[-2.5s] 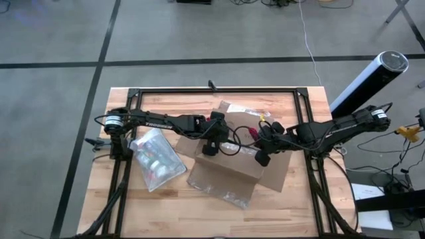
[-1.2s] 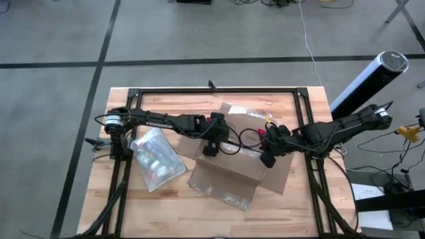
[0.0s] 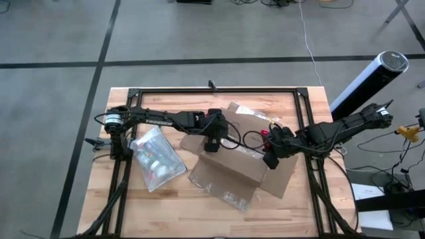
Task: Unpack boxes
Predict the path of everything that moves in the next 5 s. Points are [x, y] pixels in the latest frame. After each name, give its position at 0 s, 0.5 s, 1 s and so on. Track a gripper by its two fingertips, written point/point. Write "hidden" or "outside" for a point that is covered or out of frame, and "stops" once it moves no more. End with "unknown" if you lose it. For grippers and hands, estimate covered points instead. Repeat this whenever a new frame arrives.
cardboard box: [237, 151] [240, 149] [232, 145] [226, 138] [219, 139] [214, 142] stops
red box cutter: [265, 137] [265, 139] [259, 135] [250, 130] [241, 132] [239, 139] [239, 155] [233, 176] [229, 185] stops
robot's left gripper: [220, 130]/[220, 130] [228, 116]/[228, 116] [233, 136]/[233, 136] [230, 147]/[230, 147] [219, 152]/[219, 155] [209, 157]/[208, 158] [208, 152]/[208, 153] [208, 150]/[208, 151] stops
robot's right gripper: [266, 153]/[266, 152] [266, 152]/[266, 152] [256, 146]/[256, 146] [246, 140]/[246, 139] [234, 139]/[234, 138] [233, 146]/[233, 145] [233, 155]/[232, 154] [228, 171]/[228, 170] [219, 181]/[219, 180] stops

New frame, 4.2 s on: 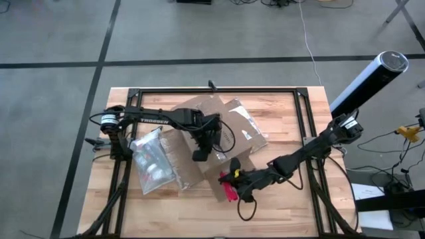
red box cutter: [228, 187] [229, 185] [230, 182] [230, 179] [230, 177] [231, 173] [233, 167] [239, 157] [250, 136] [261, 124] [270, 126]
robot's left gripper: [210, 148]/[210, 149] [210, 148]/[209, 149] [210, 148]/[209, 149] [210, 148]/[209, 149] [209, 148]/[209, 149] [209, 148]/[209, 149] [206, 151]/[206, 151] [209, 152]/[209, 152] [211, 152]/[211, 152] [215, 142]/[215, 142] [225, 128]/[225, 128]
robot's right gripper: [220, 182]/[220, 182] [222, 180]/[222, 179] [221, 178]/[220, 177] [220, 175]/[220, 174] [220, 171]/[219, 170] [222, 168]/[222, 168] [225, 161]/[225, 160] [232, 152]/[232, 151] [244, 126]/[245, 126] [249, 124]/[250, 124] [260, 126]/[260, 126]

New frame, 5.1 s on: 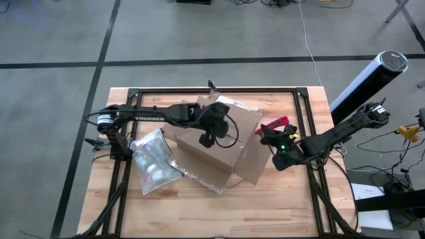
red box cutter: [272, 126] [268, 129] [266, 127] [263, 124] [262, 123] [261, 123] stops
robot's left gripper: [225, 127]/[225, 127] [225, 126]/[225, 126] [221, 134]/[221, 134] [222, 136]/[222, 136] [226, 129]/[226, 129] [225, 135]/[224, 135] [228, 127]/[224, 137] [232, 122]/[229, 131] [232, 126]/[231, 128] [233, 124]/[233, 124] [232, 120]/[232, 120]
robot's right gripper: [261, 126]/[262, 126] [259, 130]/[260, 130] [257, 125]/[257, 126] [253, 122]/[253, 122] [252, 121]/[252, 121] [251, 122]/[251, 122] stops

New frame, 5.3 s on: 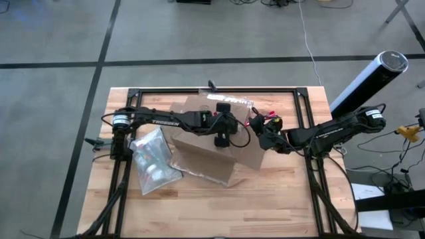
cardboard box: [213, 133] [212, 133] [209, 127] [210, 131] [210, 132] [208, 132] [207, 136] [208, 142] [213, 145] [221, 145] [225, 141]
clear plastic pouch of items: [155, 161] [155, 161] [153, 163] [153, 165] [153, 166] [152, 166] [149, 167] [147, 169] [147, 173] stops
red box cutter: [260, 119] [259, 119] [248, 136] [258, 127] [264, 116] [259, 112] [250, 119] [251, 126] [257, 127] [265, 123] [273, 112]
robot's left gripper: [231, 117]/[231, 117] [231, 115]/[231, 115] [232, 99]/[232, 99] [229, 104]/[229, 104] [228, 106]/[228, 106] [229, 107]/[229, 107] [228, 106]/[228, 106] [226, 99]/[226, 99] [227, 100]/[227, 100] [232, 103]/[232, 103] [232, 103]/[232, 103]
robot's right gripper: [247, 123]/[247, 123] [246, 126]/[246, 126] [237, 140]/[237, 140] [247, 129]/[247, 129] [255, 115]/[255, 116] [248, 111]/[248, 112] [240, 123]/[240, 123] [237, 138]/[237, 138] [242, 138]/[242, 138] [255, 132]/[255, 132] [264, 115]/[264, 115]

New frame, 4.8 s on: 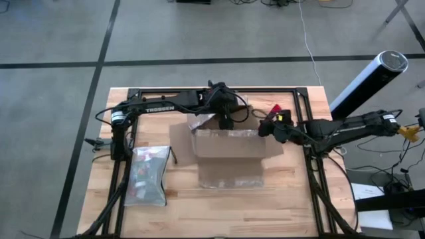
cardboard box: [228, 141] [220, 141] [220, 138] [222, 136] [225, 133] [227, 130] [228, 133] [228, 133] [230, 136] [235, 140] [238, 142]
red box cutter: [271, 116] [277, 106] [256, 129] [260, 128] [266, 125] [274, 117] [276, 113] [271, 122] [269, 121] [271, 110] [272, 103]
robot's left gripper: [232, 103]/[232, 103] [231, 105]/[231, 105] [230, 100]/[230, 100] [231, 101]/[234, 109] [213, 95]/[216, 107] [198, 108]/[203, 117] [202, 120]/[205, 128] [192, 101]/[196, 110] [195, 121]/[198, 128] [210, 146]/[209, 156] [221, 147]/[220, 158]
robot's right gripper: [261, 123]/[262, 123] [265, 108]/[265, 108] [246, 136]/[246, 136] [253, 141]/[253, 141] [258, 134]/[259, 134] [265, 126]/[265, 126] [267, 122]/[267, 122] [263, 135]/[263, 135] [262, 131]/[263, 131] [264, 118]/[265, 118] [263, 109]/[263, 109]

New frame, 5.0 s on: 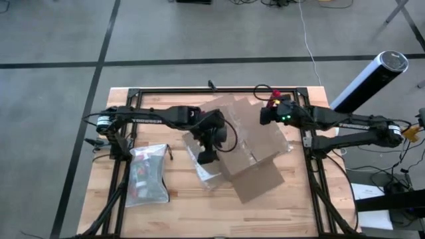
cardboard box: [238, 142] [238, 142] [237, 143] [235, 145] [233, 147] [240, 152] [247, 156] [247, 156] [244, 154] [234, 148] [226, 144]
red box cutter: [272, 102] [271, 124] [267, 143] [270, 136] [272, 130] [269, 118] [272, 118] [281, 135] [283, 146] [277, 134] [270, 119]
robot's left gripper: [220, 149]/[218, 160] [232, 124]/[228, 137] [226, 104]/[226, 116] [221, 110]/[221, 120] [214, 120]/[215, 130] [214, 125]/[214, 135] [216, 118]/[216, 129] [229, 114]/[228, 125] [230, 117]/[228, 128] stops
robot's right gripper: [263, 109]/[263, 109] [262, 128]/[263, 128] [258, 161]/[258, 160] [273, 156]/[273, 156] [273, 141]/[274, 141] [265, 123]/[266, 123] [268, 122]/[269, 121] [281, 148]/[282, 148] [289, 163]/[289, 162] [284, 146]/[284, 146] [269, 126]/[269, 126]

